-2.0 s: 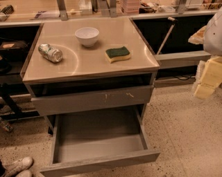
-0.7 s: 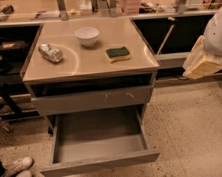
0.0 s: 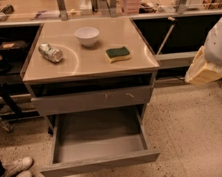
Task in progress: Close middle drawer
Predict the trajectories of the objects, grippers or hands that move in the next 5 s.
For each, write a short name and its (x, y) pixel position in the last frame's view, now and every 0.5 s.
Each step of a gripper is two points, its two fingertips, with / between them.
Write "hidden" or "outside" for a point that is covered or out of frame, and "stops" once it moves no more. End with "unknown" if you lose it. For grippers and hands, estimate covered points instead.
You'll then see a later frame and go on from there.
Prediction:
robot gripper: (186, 74)/(186, 81) (186, 109)/(186, 116) (183, 132)/(183, 138) (176, 145)/(177, 152) (167, 153)/(167, 159) (156, 160)/(156, 165) (152, 162)/(152, 168) (146, 165)/(147, 170) (140, 164)/(141, 170) (137, 163)/(137, 168) (136, 164)/(136, 169)

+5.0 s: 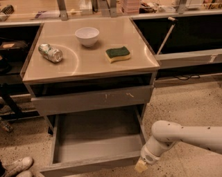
gray wooden drawer: (99, 137) (99, 136) (99, 134) (98, 131) (98, 131) (98, 131) (98, 131) (97, 120) stops
robot gripper: (136, 164)/(136, 169) (134, 162)/(134, 166) (133, 159)/(133, 164) (130, 152)/(130, 156) (129, 150)/(129, 154) (130, 150)/(129, 156) (131, 149)/(127, 162) (131, 136)/(126, 167) (131, 140)/(127, 164) (130, 146)/(128, 159) (129, 151)/(129, 155)

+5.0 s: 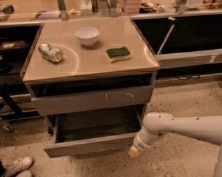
gray wooden drawer: (97, 120) (97, 120) (97, 120) (97, 118) (97, 118) (97, 117) (97, 117) (96, 111) (96, 109) stops
robot gripper: (129, 151)/(129, 155) (126, 146)/(127, 150) (123, 142)/(124, 145) (123, 139)/(123, 143) (123, 139)/(123, 142) (123, 138)/(123, 143) (124, 137)/(122, 147) (125, 129)/(120, 152) (125, 128)/(120, 152) (123, 134)/(122, 146) (122, 138)/(122, 141)

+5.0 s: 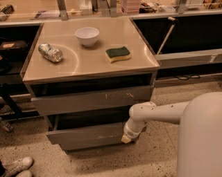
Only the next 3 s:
robot gripper: (122, 138)/(122, 141) (122, 133)/(122, 137) (121, 130)/(121, 133) (121, 127)/(121, 131) (120, 126)/(121, 129) (121, 125)/(120, 131) (122, 124)/(119, 136)

